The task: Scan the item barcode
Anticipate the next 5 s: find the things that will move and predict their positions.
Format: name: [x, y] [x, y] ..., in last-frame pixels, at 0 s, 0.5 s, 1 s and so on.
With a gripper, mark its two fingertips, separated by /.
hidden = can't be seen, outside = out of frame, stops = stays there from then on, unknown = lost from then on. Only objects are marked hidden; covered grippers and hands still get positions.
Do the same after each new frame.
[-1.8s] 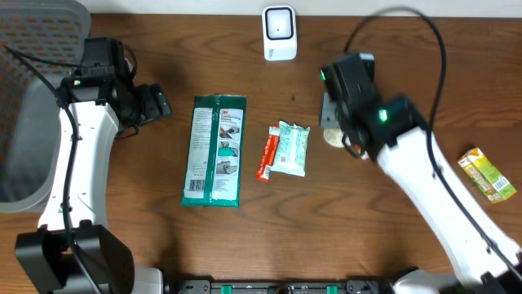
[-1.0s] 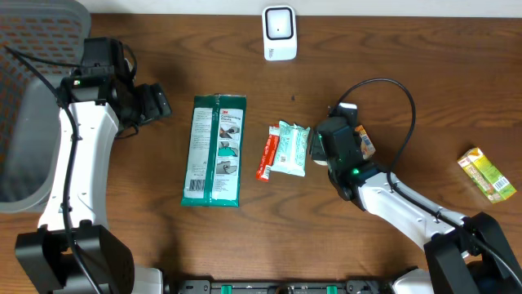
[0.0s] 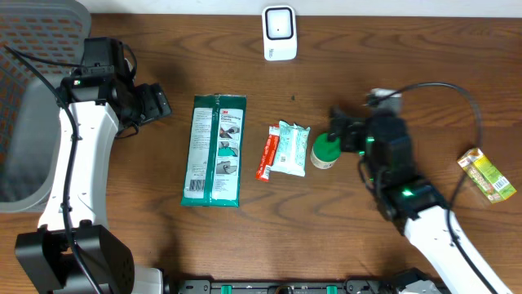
right gripper: [333, 113]/[343, 148] [343, 129]/[343, 158] [346, 138]/[342, 164] [345, 139]/[341, 165] [345, 139]/[341, 165] [345, 139]/[341, 165] [345, 139]/[341, 165] [345, 139]/[341, 165] [358, 127]/[358, 154] [364, 123]/[370, 145] [360, 134]/[374, 145]

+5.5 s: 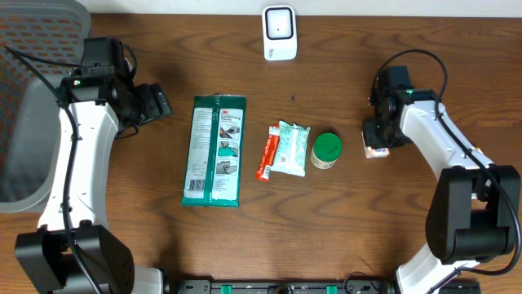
small orange tissue pack: [375, 142] [375, 142] [375, 142] [375, 142] [375, 142] [374, 142] [371, 85] [360, 37] [318, 26] [275, 16] [274, 17]
right gripper: [365, 138]/[388, 139] [365, 134]/[388, 136] [362, 133]/[389, 135] [357, 139]/[388, 140] [358, 147]/[387, 146] [357, 152]/[383, 150] [364, 87]/[377, 97] [360, 32]/[363, 51] [318, 22]/[320, 34] [277, 12]/[278, 17] [275, 14]/[277, 19]

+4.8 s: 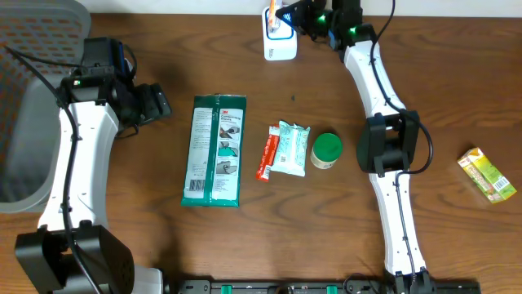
small orange tissue pack: [275, 16] [321, 32] [388, 71] [439, 116] [448, 140] [449, 145] [449, 145] [449, 145] hidden hidden hidden
right gripper: [277, 12]/[278, 17] [322, 26]/[326, 33] [382, 60]/[396, 68] [423, 100]/[449, 105] [432, 119]/[465, 126] [405, 98]/[434, 118] [343, 99]/[373, 112] [318, 109]/[354, 113] [310, 116]/[347, 114] [309, 126]/[350, 123] [309, 136]/[353, 132]

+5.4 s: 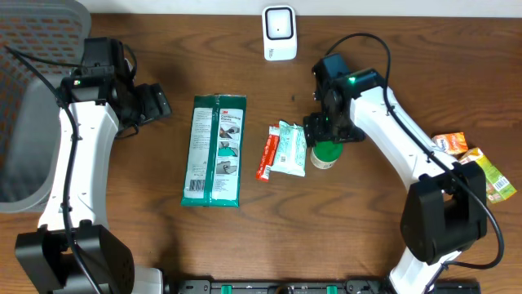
right gripper: [308, 144]/[356, 140] [308, 146]/[356, 144] [309, 152]/[352, 151] [310, 158]/[346, 158] [312, 161]/[347, 157] [312, 158]/[347, 154] [308, 158]/[346, 155] [310, 159]/[345, 156] [314, 163]/[342, 159] stops

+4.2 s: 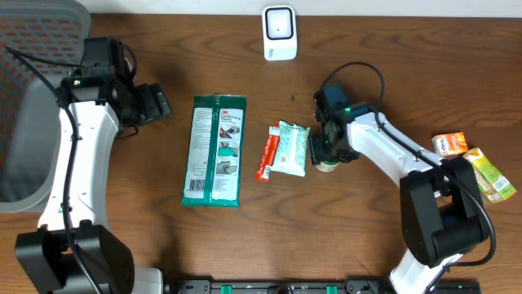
white jar with green lid: [328, 154] [328, 154] [332, 155] [338, 150] [333, 90] [312, 26] [293, 15] [289, 10] hidden [420, 100] [429, 108]
right gripper: [314, 163]/[342, 159] [314, 163]/[342, 159] [317, 163]/[346, 160] [322, 157]/[353, 155] [317, 98]/[349, 97] [296, 30]/[328, 29] [278, 16]/[307, 14] [281, 16]/[310, 13] [313, 41]/[344, 38] [398, 97]/[428, 103] [412, 106]/[443, 116]

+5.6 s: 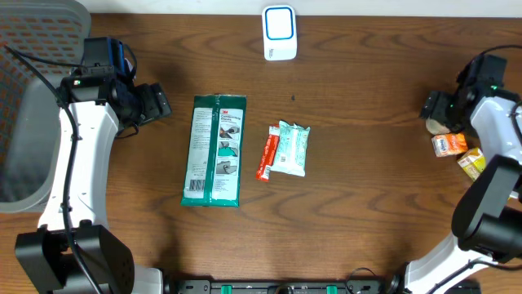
pale teal wipes packet: [290, 149] [290, 149] [290, 149] [290, 149] [291, 148] [291, 148] [301, 142] [306, 138] [305, 139] [306, 143] [306, 146]
right gripper: [423, 114]/[454, 127] [381, 100]/[405, 116] [317, 117]/[325, 134] [294, 131]/[296, 152] [294, 134]/[296, 154] [294, 138]/[295, 155] [305, 137]/[306, 150] [311, 133]/[315, 148] [311, 135]/[316, 149] [311, 139]/[316, 152] [311, 141]/[316, 154]

